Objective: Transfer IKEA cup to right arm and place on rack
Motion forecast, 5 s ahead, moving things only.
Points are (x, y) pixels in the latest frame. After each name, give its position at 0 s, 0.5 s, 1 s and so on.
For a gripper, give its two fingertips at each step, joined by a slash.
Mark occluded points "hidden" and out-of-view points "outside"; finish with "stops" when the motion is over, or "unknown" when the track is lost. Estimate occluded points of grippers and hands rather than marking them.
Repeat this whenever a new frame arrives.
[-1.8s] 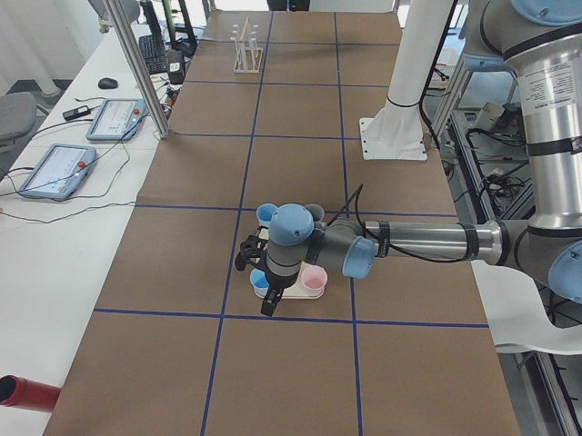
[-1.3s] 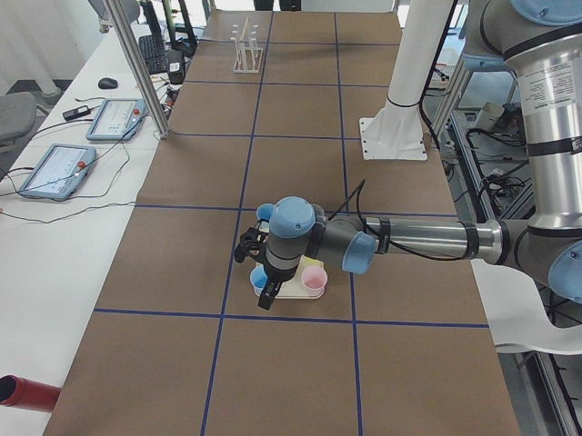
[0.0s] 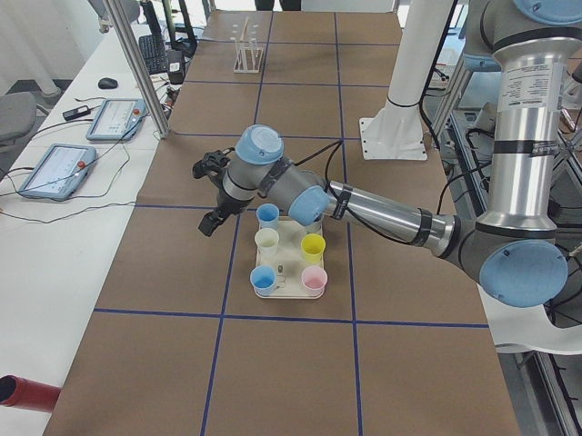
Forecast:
light blue cup: (263, 281) (263, 281) (263, 281) (263, 281) (263, 280) (263, 279) (262, 276) (248, 244) (234, 212) (244, 169) (261, 122)
robot's left gripper: (204, 231)/(229, 213) (212, 250)/(236, 233) (232, 283)/(252, 263) (255, 299)/(271, 280) (259, 294)/(267, 284) (259, 286)/(261, 283) (261, 280)/(262, 280) (241, 267)/(241, 266) (222, 218)/(222, 217) (246, 142)/(246, 141) (273, 93)/(273, 92)
robot's right gripper: (286, 3)/outside (290, 19)/(287, 12) (292, 27)/(289, 21) (292, 28)/(289, 21) (292, 28)/(289, 21) (292, 28)/(289, 21) (292, 28)/(289, 21) (285, 30)/(280, 23) (277, 38)/(269, 33) (282, 48)/(270, 43) (286, 54)/(271, 50)

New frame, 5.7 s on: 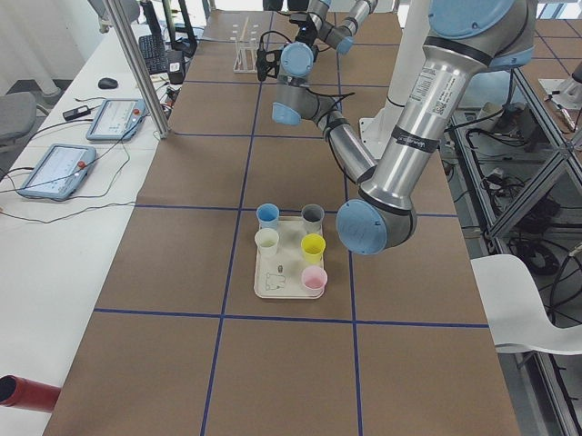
light blue cup: (283, 62) (286, 61) (289, 60) (292, 62) (295, 64) (296, 65) (296, 66) (296, 67) (296, 67) (296, 67) (290, 62)
robot's left gripper: (286, 71)/(286, 70) (289, 71)/(289, 70) (290, 72)/(290, 71) (291, 75)/(291, 74) (296, 76)/(296, 76) (297, 78)/(297, 77) (296, 79)/(296, 79) (296, 80)/(296, 80) (296, 81)/(296, 80) (297, 80)/(297, 76) (294, 86)/(295, 64)
robot's right gripper: (302, 68)/(283, 65) (312, 73)/(292, 71) (314, 73)/(294, 71) (314, 73)/(294, 71) (314, 72)/(293, 70) (313, 72)/(293, 70) (312, 72)/(294, 70) stops

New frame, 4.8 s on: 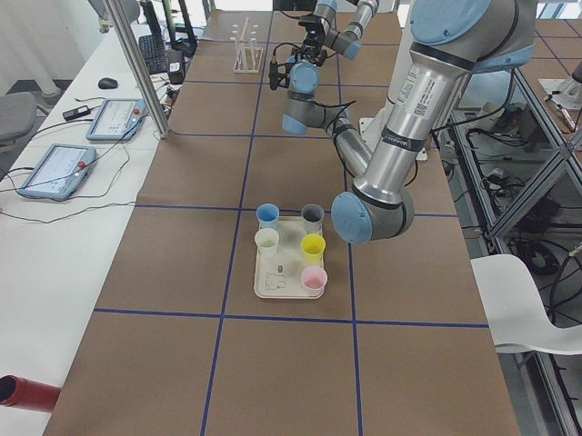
light blue cup: (296, 66) (282, 55) (269, 44) (256, 32) (245, 20) (234, 8) (231, 8) (233, 15) (235, 21) (236, 27) (236, 32)
robot's left gripper: (297, 83)/(298, 67) (282, 95)/(284, 69) (272, 118)/(278, 92) (266, 145)/(277, 121) (266, 150)/(277, 126) stops
robot's right gripper: (310, 73)/(295, 71) (300, 70)/(287, 67) (277, 54)/(266, 49) (265, 31)/(254, 24) (252, 4)/outside outside (242, 8)/(230, 6) (244, 14)/(232, 13) (244, 17)/(233, 16) (244, 19)/(233, 19) (244, 21)/(233, 22)

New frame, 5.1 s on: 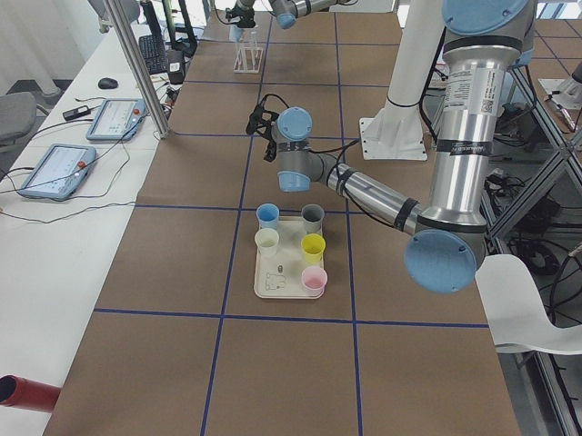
cream cup: (266, 243) (266, 243) (266, 243) (266, 243) (266, 243) (266, 243) (266, 243) (261, 237) (254, 230) (255, 196) (264, 137)
robot's left gripper: (269, 152)/(280, 128) (269, 153)/(279, 129) (263, 164)/(276, 141) (251, 203)/(267, 182) (242, 237)/(257, 216) (248, 252)/(261, 232) (251, 255)/(262, 238) (256, 247)/(257, 245) (254, 238)/(254, 238) (242, 210)/(242, 209) (254, 134)/(254, 133)
robot's right gripper: (244, 21)/(232, 21) (245, 20)/(228, 19) (242, 21)/(225, 15) (251, 30)/(235, 18) (265, 46)/(251, 34) (271, 51)/(258, 40) (272, 52)/(258, 40) (272, 52)/(258, 40) (271, 52)/(258, 41) (270, 53)/(256, 43) (276, 62)/(262, 53)

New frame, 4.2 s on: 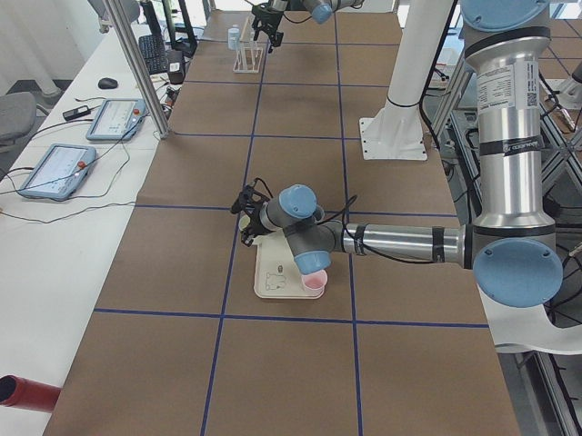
cream cup: (251, 227) (259, 168) (267, 109) (278, 69) (289, 59) (293, 62) (294, 67) (295, 68) (294, 68) (291, 67) (287, 66)
robot's left gripper: (245, 235)/(245, 234) (245, 173)/(245, 172) (267, 102)/(267, 102) (289, 72)/(289, 71) (292, 73)/(292, 73) (297, 77)/(297, 76) (297, 82)/(297, 81) (297, 84)/(297, 84) (297, 84)/(297, 83) (298, 87)/(297, 77) (292, 102)/(291, 76)
robot's right gripper: (271, 52)/(258, 41) (272, 57)/(258, 47) (283, 68)/(267, 60) (299, 79)/(282, 73) (312, 80)/(293, 75) (315, 79)/(295, 75) (316, 78)/(296, 74) (316, 78)/(296, 74) (311, 78)/(297, 75) (309, 76)/(295, 73) (306, 75)/(292, 71)

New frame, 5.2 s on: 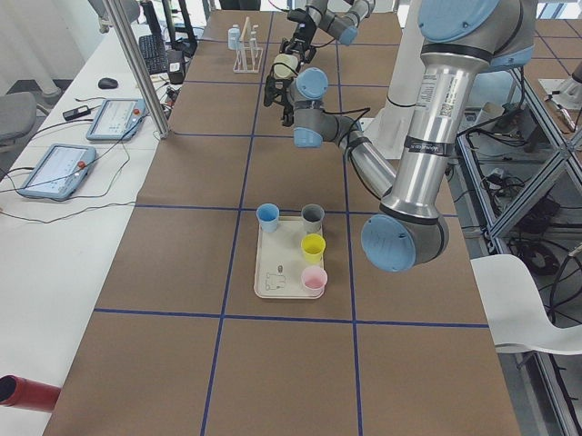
cream cup: (286, 65) (267, 51) (253, 40) (242, 32) (232, 23) (227, 21) (229, 26) (231, 31) (233, 38) (233, 43) (233, 45)
robot's left gripper: (285, 116)/(287, 91) (274, 138)/(282, 114) (272, 144)/(282, 122) (272, 144)/(282, 122) (273, 144)/(283, 121) (273, 144)/(283, 122) (273, 145)/(283, 122) (274, 144)/(283, 122) (274, 144)/(284, 121) (274, 144)/(284, 121) (274, 149)/(283, 127)
robot's right gripper: (299, 72)/(285, 68) (276, 53)/(264, 48) (260, 35)/(248, 29) (244, 19)/(231, 13) (233, 9)/(221, 7) (235, 17)/(223, 16) (237, 22)/(225, 22) (238, 26)/(227, 26) (239, 29)/(228, 29) (241, 27)/(225, 28) (240, 27)/(224, 23)

